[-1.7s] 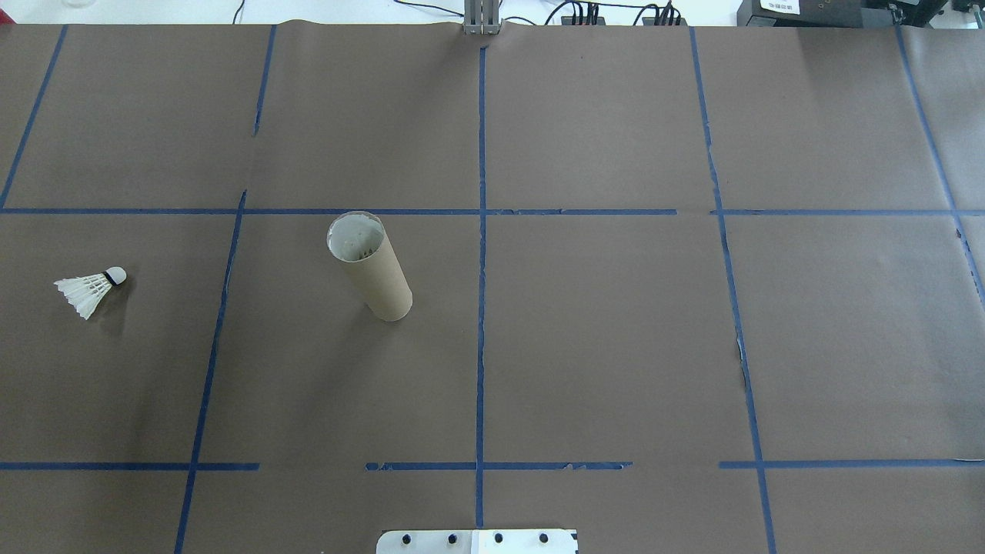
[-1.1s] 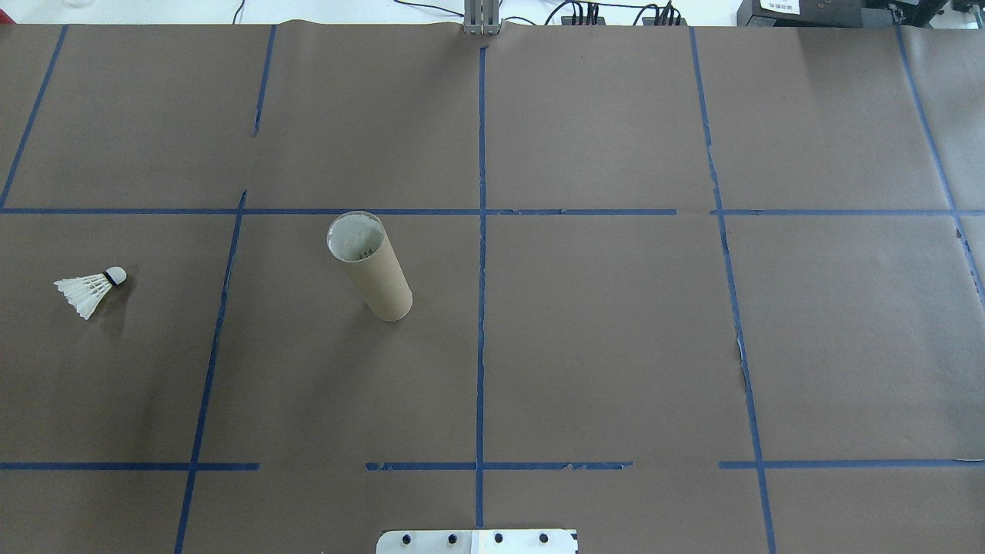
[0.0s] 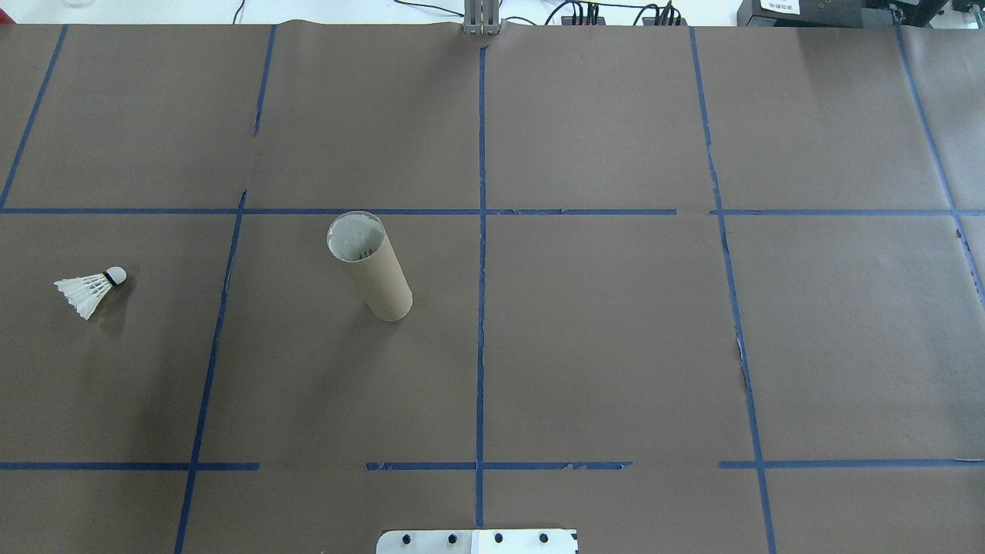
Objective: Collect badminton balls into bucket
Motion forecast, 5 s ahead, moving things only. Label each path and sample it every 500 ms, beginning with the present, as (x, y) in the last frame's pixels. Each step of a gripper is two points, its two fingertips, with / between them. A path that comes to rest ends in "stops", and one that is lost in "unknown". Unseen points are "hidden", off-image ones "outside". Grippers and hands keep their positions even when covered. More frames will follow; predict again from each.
white feather shuttlecock: (89, 291) (89, 291) (89, 291) (89, 291) (89, 291) (90, 291) (98, 295) (102, 305) (94, 292) (86, 286) (115, 269)
black robot gripper: outside outside outside (55, 255)/(20, 289) (85, 265)/(52, 300) (112, 274)/(81, 299) (114, 284)/(107, 291) (118, 293)/(112, 299) (112, 277)/(108, 285) (103, 270)/(98, 279) (138, 252)/(134, 261)

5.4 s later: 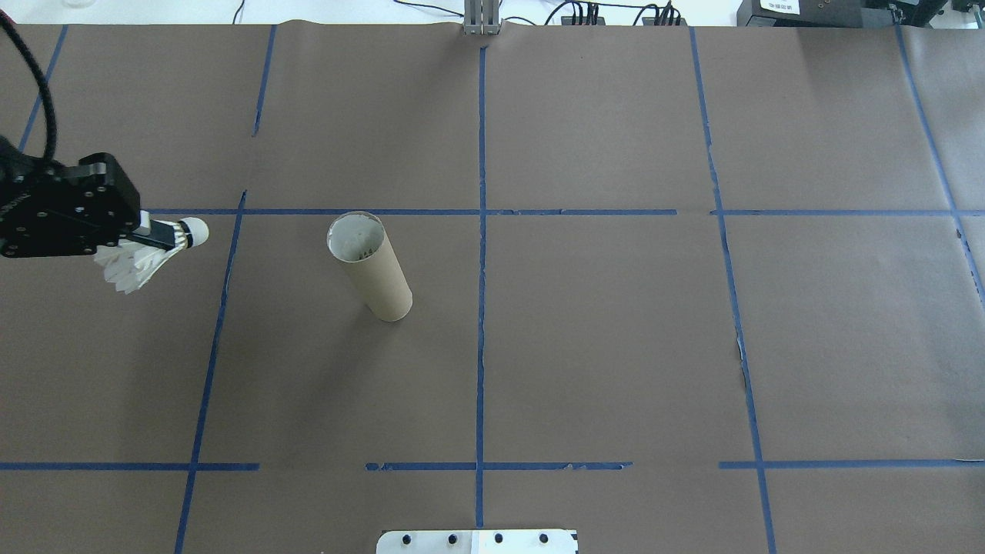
white feather shuttlecock: (146, 252) (225, 262) (276, 224) hidden hidden hidden hidden hidden (354, 235) stops
black robot gripper: (175, 234)/(171, 243) (261, 243)/(254, 253) (308, 208)/(302, 217) (330, 194)/(324, 203) (345, 192)/(337, 200) (353, 202)/(346, 210) (359, 216)/(351, 224) (360, 224)/(352, 231) (366, 227)/(347, 238) (337, 183)/(309, 196) (270, 123)/(242, 134)

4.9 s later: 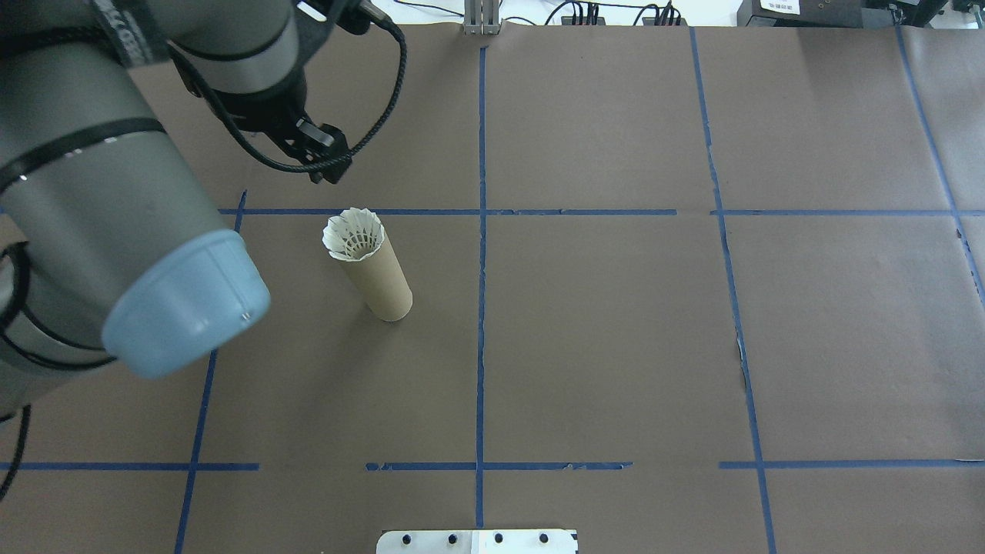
black robot gripper: (305, 142)/(277, 154) (180, 85)/(153, 95) (40, 80)/(15, 89) outside outside outside outside outside outside outside outside

